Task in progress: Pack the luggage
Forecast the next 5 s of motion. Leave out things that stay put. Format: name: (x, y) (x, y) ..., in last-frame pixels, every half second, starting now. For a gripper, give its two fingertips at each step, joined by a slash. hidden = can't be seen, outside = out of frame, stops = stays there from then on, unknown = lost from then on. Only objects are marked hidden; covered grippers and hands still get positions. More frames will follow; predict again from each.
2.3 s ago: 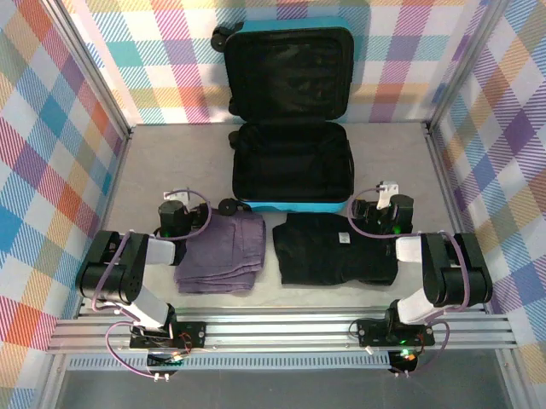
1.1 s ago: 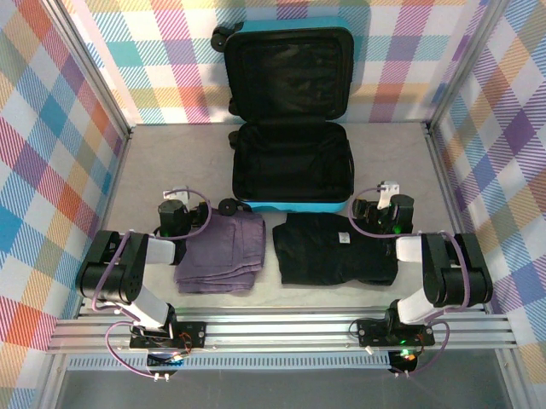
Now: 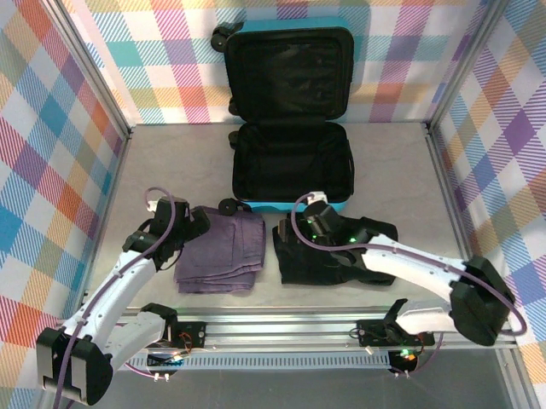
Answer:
folded purple garment: (221, 251) (221, 251) (221, 251) (223, 252) (225, 253) (226, 253) (226, 253) (226, 253) (228, 253) (231, 251) (238, 232)
robot's left gripper: (171, 233)/(200, 219) (168, 256)/(196, 241) (169, 266)/(197, 250) (182, 274)/(205, 260) (178, 275)/(206, 260) (177, 269)/(205, 258) (189, 266)/(213, 257) (198, 265)/(206, 262) (206, 262)/(206, 262) (207, 250)/(207, 250) (210, 232)/(210, 232)
robot's right gripper: (284, 224)/(312, 221) (255, 245)/(280, 242) (242, 251)/(267, 248) (241, 253)/(266, 250) (244, 253)/(269, 250) (244, 254)/(268, 251) (245, 255)/(263, 253) (251, 253)/(253, 253) (248, 250)/(251, 250) (249, 247)/(252, 246) (257, 224)/(260, 223)

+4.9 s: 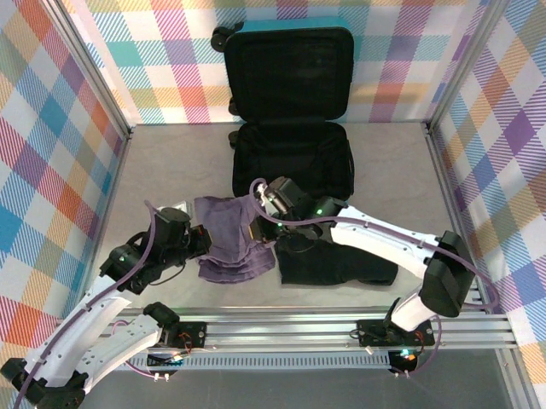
folded purple garment: (234, 239) (257, 201) (280, 162) (286, 158) (288, 163) stops
folded black garment: (335, 250) (335, 250) (335, 250) (335, 250) (335, 250) (335, 250) (335, 250) (335, 250) (330, 249) (316, 249) (288, 251)
robot's left gripper: (208, 237)/(208, 237) (229, 196)/(229, 196) (267, 150)/(267, 150) (254, 166)/(267, 162) (251, 150)/(265, 146) (248, 157)/(264, 152) (249, 180)/(267, 176) (244, 236)/(262, 233) (246, 232)/(264, 228) (232, 244)/(249, 238) (222, 250)/(239, 243)
robot's right gripper: (254, 230)/(257, 229) (278, 186)/(281, 186) (299, 146)/(302, 146) (304, 160)/(318, 163) (311, 140)/(329, 142) (289, 155)/(304, 156) (291, 161)/(306, 163) (314, 179)/(332, 178) (321, 251)/(340, 252) (284, 257)/(301, 255) (265, 256)/(282, 253)

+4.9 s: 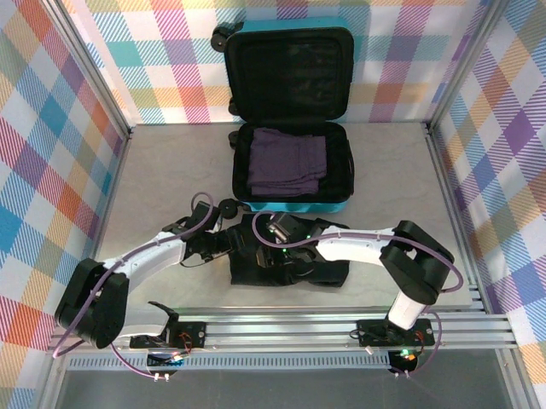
folded black garment: (288, 251) (288, 251) (289, 249) (289, 246) (287, 234) (285, 222) (286, 190) (291, 173) stops
robot's left gripper: (222, 251)/(239, 244) (227, 251)/(243, 244) (235, 248)/(251, 242) (248, 248)/(264, 244) (259, 246)/(259, 246) (261, 222)/(262, 222) (261, 177)/(262, 177) (260, 157)/(261, 157) (252, 154)/(266, 150) (245, 131)/(261, 128) (263, 147)/(278, 145)
robot's right gripper: (263, 258)/(280, 256) (303, 241)/(325, 243) (323, 254)/(349, 260) (303, 249)/(327, 254) (313, 252)/(314, 252) (307, 225)/(309, 225) (307, 179)/(309, 179) (313, 167)/(315, 167) (313, 160)/(327, 161) (315, 145)/(331, 146) (306, 151)/(319, 153)

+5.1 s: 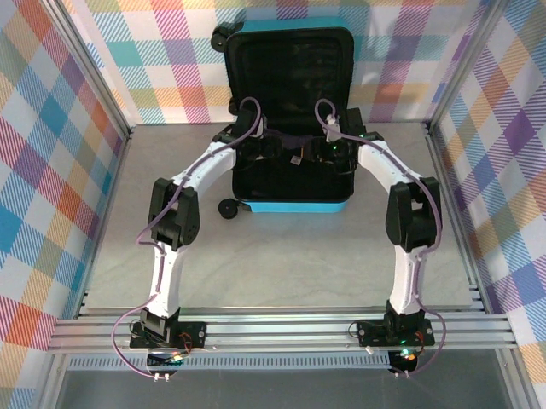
turquoise hard-shell suitcase: (289, 115) (289, 115) (289, 115) (289, 115) (289, 115) (289, 115) (289, 115) (289, 115) (289, 115) (289, 113) (291, 134)
robot's left gripper: (264, 151)/(278, 148) (258, 156)/(273, 153) (257, 152)/(271, 148) (256, 132)/(271, 128) (261, 146)/(275, 142) (258, 147)/(272, 144) (228, 174)/(244, 170) (232, 190)/(246, 188) (233, 191)/(240, 190) (235, 191)/(240, 190) (228, 189)/(233, 188)
robot's right gripper: (305, 154)/(317, 157) (299, 155)/(310, 160) (301, 149)/(313, 153) (298, 162)/(311, 165) (292, 174)/(304, 177) (295, 170)/(307, 172) (312, 137)/(329, 139) (337, 90)/(358, 93) (340, 67)/(359, 67) (346, 65)/(346, 65) (355, 102)/(355, 102)

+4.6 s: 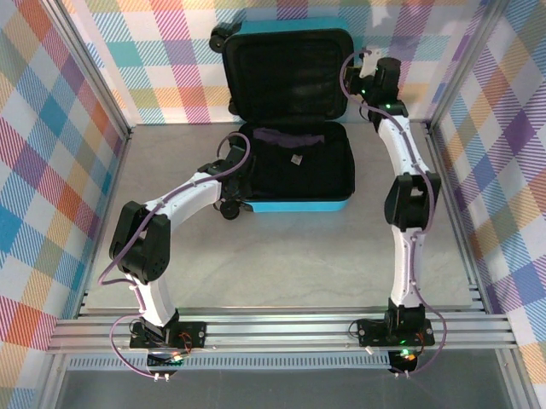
folded black garment: (293, 170) (292, 181) (286, 186) (287, 183) (289, 185) (295, 186) (303, 186) (303, 186) hidden hidden hidden
turquoise hard-shell suitcase: (289, 114) (292, 139) (289, 161) (289, 162) (290, 163) (294, 164) (299, 166) stops
robot's left gripper: (235, 191)/(240, 190) (225, 187)/(229, 186) (222, 179)/(226, 178) (225, 178)/(229, 177) (225, 183)/(233, 181) (237, 195)/(245, 194) (243, 208)/(253, 208) (238, 217)/(251, 219) (228, 213)/(245, 213) (212, 184)/(231, 178) (220, 161)/(235, 154)
robot's right gripper: (347, 69)/(347, 69) (356, 113)/(357, 113) (341, 163)/(346, 161) (340, 185)/(354, 179) (348, 167)/(367, 164) (357, 138)/(378, 140) (360, 134)/(381, 139) (359, 136)/(381, 141) (364, 138)/(386, 147) (369, 151)/(385, 166) (362, 166)/(375, 181)

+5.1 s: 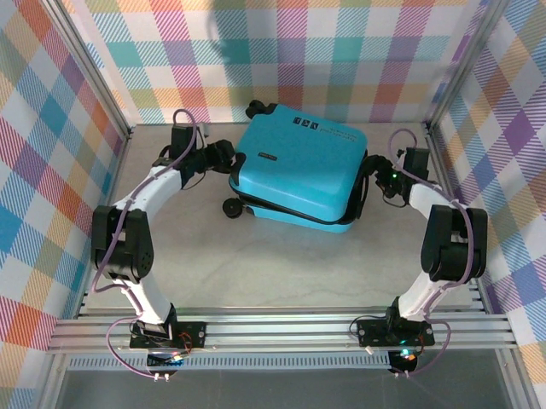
turquoise hard-shell suitcase: (297, 167) (264, 164) (237, 174) (237, 174) (237, 174) (236, 174) (233, 175) (234, 175) (242, 177) (257, 187) (263, 191)
robot's left gripper: (220, 157)/(234, 151) (190, 131)/(206, 123) (202, 146)/(220, 140) (175, 183)/(196, 173) (179, 185)/(197, 173) (175, 191)/(190, 174) (158, 212)/(175, 190) (160, 231)/(177, 211) (173, 213)/(190, 197) (195, 175)/(212, 163) (170, 177)/(191, 164)
robot's right gripper: (361, 166)/(374, 181) (319, 180)/(332, 194) (290, 197)/(307, 202) (299, 155)/(318, 160) (292, 154)/(306, 162) (292, 155)/(304, 163) (292, 157)/(304, 165) (294, 175)/(306, 184) (289, 199)/(301, 204) (274, 248)/(289, 246) (307, 208)/(329, 205)

